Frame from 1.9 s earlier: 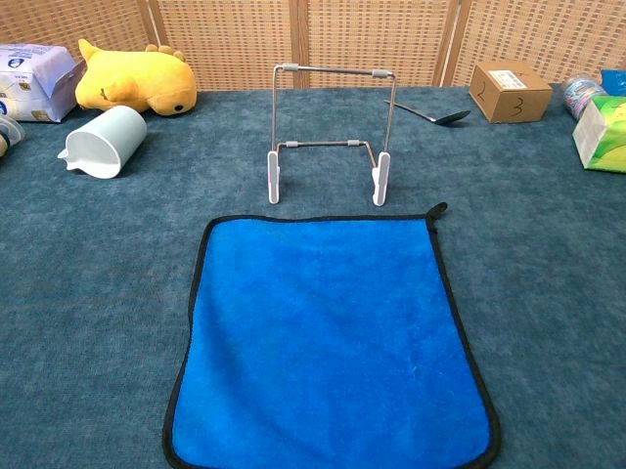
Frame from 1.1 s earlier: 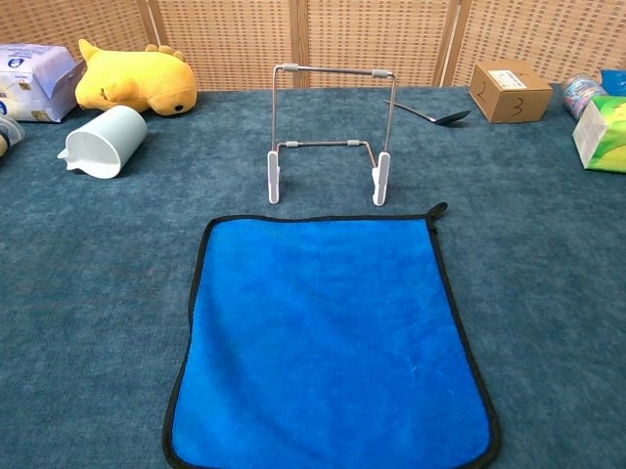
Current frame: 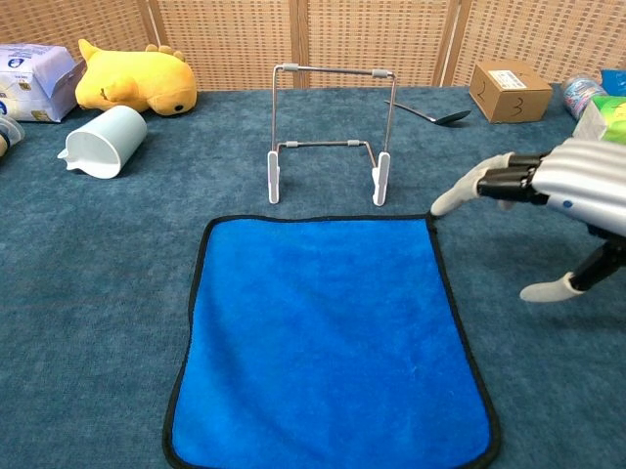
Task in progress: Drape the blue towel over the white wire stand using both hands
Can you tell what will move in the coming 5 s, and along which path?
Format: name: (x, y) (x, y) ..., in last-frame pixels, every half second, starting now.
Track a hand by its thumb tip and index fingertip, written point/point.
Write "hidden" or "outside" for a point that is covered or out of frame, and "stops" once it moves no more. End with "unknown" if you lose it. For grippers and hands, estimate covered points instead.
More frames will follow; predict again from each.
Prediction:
blue towel with black trim: (327, 347) (327, 347) (327, 347) (327, 347) (327, 347) (325, 347) (318, 347) (311, 345) stops
left robot hand: outside outside outside outside outside outside outside outside outside (0, 239)/(20, 170) (79, 276)/(139, 210)
right robot hand: (522, 294)/(433, 212) (496, 307)/(409, 232) (474, 308)/(389, 237) (472, 314)/(388, 245) (458, 316)/(376, 249) (445, 319)/(362, 253) (417, 307)/(344, 255) (406, 288)/(367, 275) (406, 290)/(387, 283) (404, 288)/(387, 280) (403, 283)/(384, 275)

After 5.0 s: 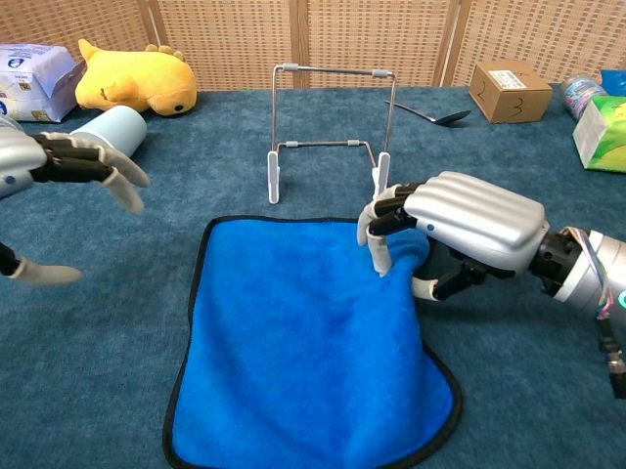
blue towel with black trim: (309, 343) (309, 343) (310, 343) (311, 342) (315, 341) (322, 339) (328, 338) (329, 335) (322, 313) (311, 251) (304, 133)
left robot hand: (79, 276)/(139, 210) (132, 310)/(202, 254) (154, 318)/(224, 265) (176, 321)/(245, 271) (202, 316)/(264, 275) (226, 303)/(276, 281) (238, 290)/(269, 290) (241, 278)/(250, 290) (226, 248)/(235, 259) (201, 179)/(219, 189) (177, 54)/(203, 66)
right robot hand: (403, 283)/(384, 275) (405, 283)/(386, 274) (408, 282)/(390, 272) (412, 280)/(394, 270) (416, 278)/(397, 268) (420, 275)/(402, 265) (424, 271)/(406, 261) (424, 271)/(407, 260) (423, 248)/(405, 235) (419, 187)/(399, 172) (416, 50)/(396, 31)

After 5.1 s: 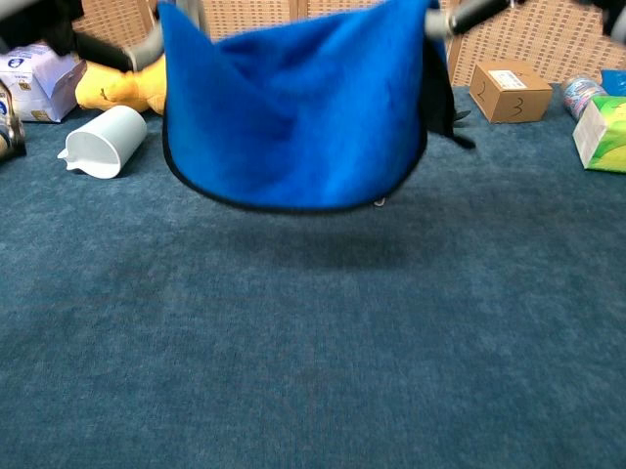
blue towel with black trim: (302, 109) (292, 24) (306, 12) (314, 16) (318, 35) (319, 49) (320, 64) (321, 71) (327, 73) (333, 73) (330, 78)
left robot hand: (173, 28)/(200, 41) (168, 0)/(194, 0) outside outside (227, 0)/(245, 0) (228, 2)/(245, 2) (230, 6)/(246, 6) (226, 19)/(241, 18) (234, 21)/(247, 20) (239, 22)/(252, 20) (234, 25)/(245, 17)
right robot hand: (416, 21)/(396, 2) outside outside outside outside outside (395, 0)/(381, 0) (397, 1)/(383, 0) (406, 3)/(391, 0) (412, 3)/(397, 0) (413, 10)/(397, 0)

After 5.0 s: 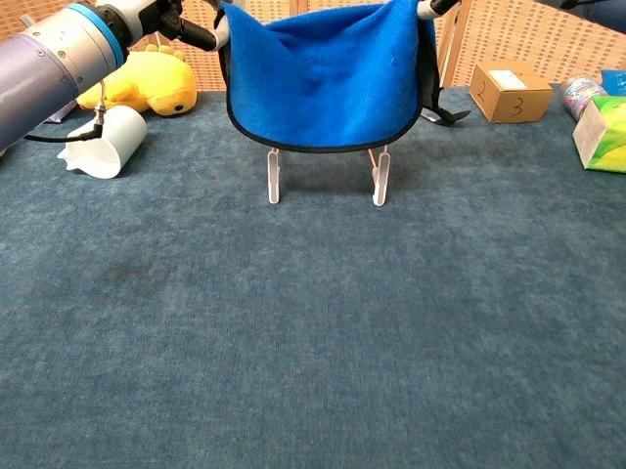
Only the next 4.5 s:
blue towel with black trim: (330, 78) (332, 89) (332, 92) (342, 111) (336, 122) (332, 126) stops
left robot hand: (234, 25)/(245, 17) (230, 46)/(247, 32) (223, 52)/(247, 9) (211, 64)/(237, 2) (195, 66)/(221, 0) (177, 56)/(202, 0) (145, 46)/(166, 0) outside outside outside
right robot hand: (413, 10)/(397, 0) (416, 22)/(399, 10) (421, 31)/(394, 2) (433, 46)/(395, 2) (446, 59)/(408, 6) (471, 66)/(431, 7) (515, 53)/(476, 0) (575, 32)/(543, 0) outside outside

